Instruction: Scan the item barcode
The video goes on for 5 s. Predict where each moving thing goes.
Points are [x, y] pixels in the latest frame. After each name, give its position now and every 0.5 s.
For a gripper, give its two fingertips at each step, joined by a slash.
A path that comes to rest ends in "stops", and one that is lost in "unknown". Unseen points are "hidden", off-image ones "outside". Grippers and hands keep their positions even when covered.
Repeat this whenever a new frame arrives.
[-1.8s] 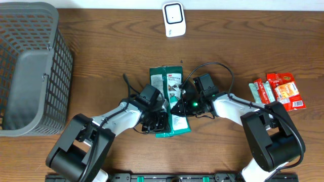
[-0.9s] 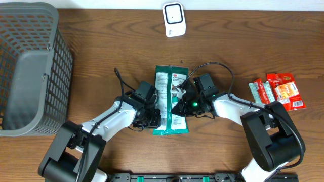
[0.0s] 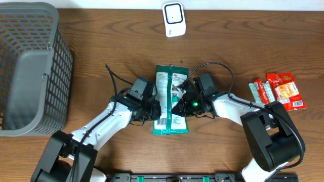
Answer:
green 3M gloves package: [171, 100] [171, 100] [171, 100] [172, 99] [179, 93] [196, 66] [208, 49] hidden [156, 2] [153, 5] [151, 9]
robot's left gripper: [162, 109]/[166, 109] [165, 109]/[169, 109] [168, 115]/[172, 115] [156, 114]/[160, 114] [130, 85]/[135, 85] [103, 90]/[122, 86] [106, 98]/[124, 94] stops
robot's right gripper: [173, 113]/[174, 113] [173, 113]/[174, 113] [173, 113]/[174, 113] [173, 113]/[174, 113] [179, 106]/[179, 106] [198, 86]/[198, 86] [215, 47]/[215, 47] [180, 6]/[180, 6] outside [166, 2]/[166, 2] [164, 17]/[164, 17]

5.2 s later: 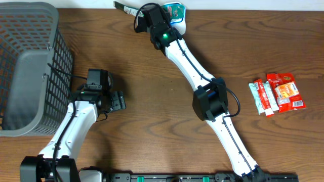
green 3M gloves package: [150, 10] [150, 10] [149, 9] hidden hidden [245, 67] [239, 72] [240, 72] [251, 76] [265, 81] [265, 81]
red stick sachet: [264, 98] [264, 98] [264, 98] [264, 98] [264, 98] [264, 98] [264, 98] [264, 98] hidden [270, 111] [270, 113]
robot's right gripper: [164, 17]/[164, 17] [163, 18]/[163, 18] [171, 7]/[171, 7] [203, 30]/[203, 30] [234, 62]/[234, 62] [241, 76]/[251, 75] [229, 72]/[251, 72] [212, 72]/[214, 72] [236, 78]/[237, 78] [238, 71]/[254, 72] [236, 65]/[259, 67]

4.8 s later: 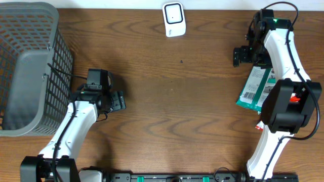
robot's right gripper: [236, 65]/[259, 67] [236, 65]/[259, 67] [236, 65]/[259, 67] [236, 65]/[259, 67] [236, 65]/[259, 67] [239, 53]/[265, 55] [270, 47]/[309, 49] [287, 84]/outside [281, 124]/[323, 124] [263, 111]/[300, 111] [248, 97]/[281, 95]

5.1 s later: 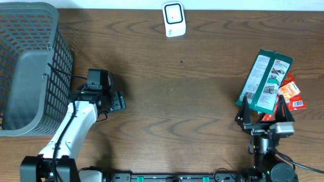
robot's left gripper: [106, 98]/[125, 94] [106, 98]/[125, 94] [106, 98]/[125, 94] [106, 98]/[125, 94] [102, 90]/[122, 86] [79, 94]/[105, 93] [68, 119]/[94, 117] [56, 98]/[87, 103] [72, 95]/[98, 98] [86, 98]/[109, 99] [90, 98]/[114, 102]
robot's right gripper: [245, 97]/[278, 95] [231, 104]/[257, 102] stops

